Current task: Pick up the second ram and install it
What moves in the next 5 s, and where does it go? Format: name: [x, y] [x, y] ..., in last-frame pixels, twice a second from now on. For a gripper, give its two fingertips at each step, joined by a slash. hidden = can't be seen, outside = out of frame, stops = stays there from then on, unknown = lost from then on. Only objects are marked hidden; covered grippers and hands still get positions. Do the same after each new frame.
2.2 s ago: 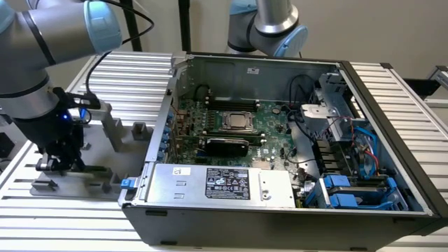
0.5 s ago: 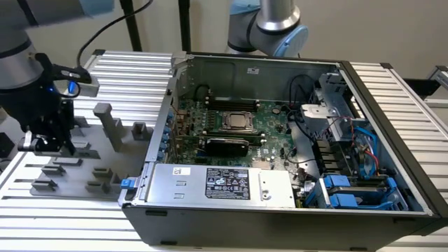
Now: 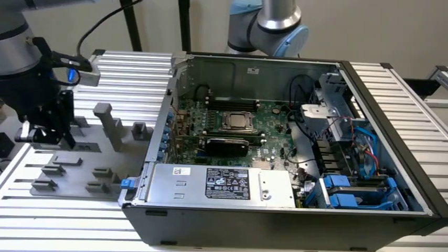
green RAM stick: [66, 146] [69, 138] [74, 131] [82, 122] [91, 113] [101, 104] [111, 96] [124, 93] [137, 91] [150, 90] [163, 89]
gripper: [68, 145]/[68, 145] [73, 137]/[73, 137] [80, 129]/[80, 129] [89, 120]/[89, 120] [98, 110]/[98, 110] [108, 100]/[108, 100] [120, 92]/[120, 92] [132, 90]/[132, 90] [145, 89]/[145, 89] [158, 87]/[158, 87] [171, 86]/[171, 86]

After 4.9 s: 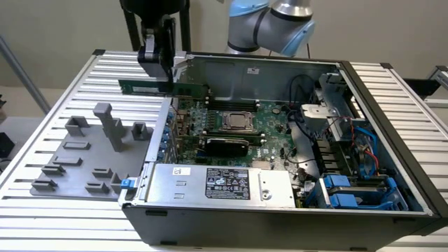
green RAM stick: [161, 89] [173, 88] [185, 88] [196, 89] [208, 89] [219, 90] [230, 91] [236, 92] stops
gripper: [168, 86]/[168, 86] [180, 86]/[180, 86] [191, 87]/[191, 87] [201, 88]/[201, 88] [212, 89]/[212, 89] [224, 90]/[224, 90] [235, 91]/[235, 91] [241, 92]/[241, 92] stops

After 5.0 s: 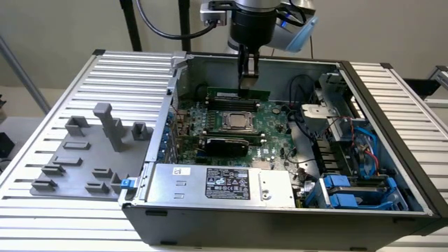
green RAM stick: [239, 94] [239, 94] [238, 96] [238, 97] [237, 100] [237, 103] [237, 106] [236, 110] [236, 113] [236, 116] [235, 119]
gripper: [242, 95]/[242, 95] [242, 95]/[242, 95] [242, 95]/[242, 95] [241, 98]/[241, 98] [241, 101]/[241, 101] [240, 105]/[240, 105] [240, 108]/[240, 108] [240, 111]/[240, 111] [239, 115]/[239, 115] [239, 118]/[239, 118] [239, 121]/[239, 121]

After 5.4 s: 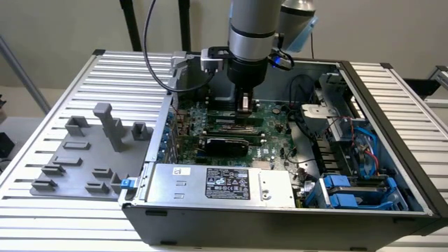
green RAM stick: [235, 121] [235, 124] [234, 129] stops
gripper: [238, 123]/[238, 123] [238, 125]/[238, 125] [238, 131]/[238, 131] stops

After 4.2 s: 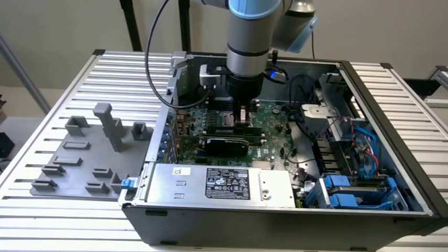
gripper: [237, 133]/[237, 133] [237, 134]/[237, 134] [237, 134]/[237, 134] [237, 134]/[237, 134] [236, 119]/[238, 143] [237, 114]/[239, 138] [238, 126]/[238, 126] stops

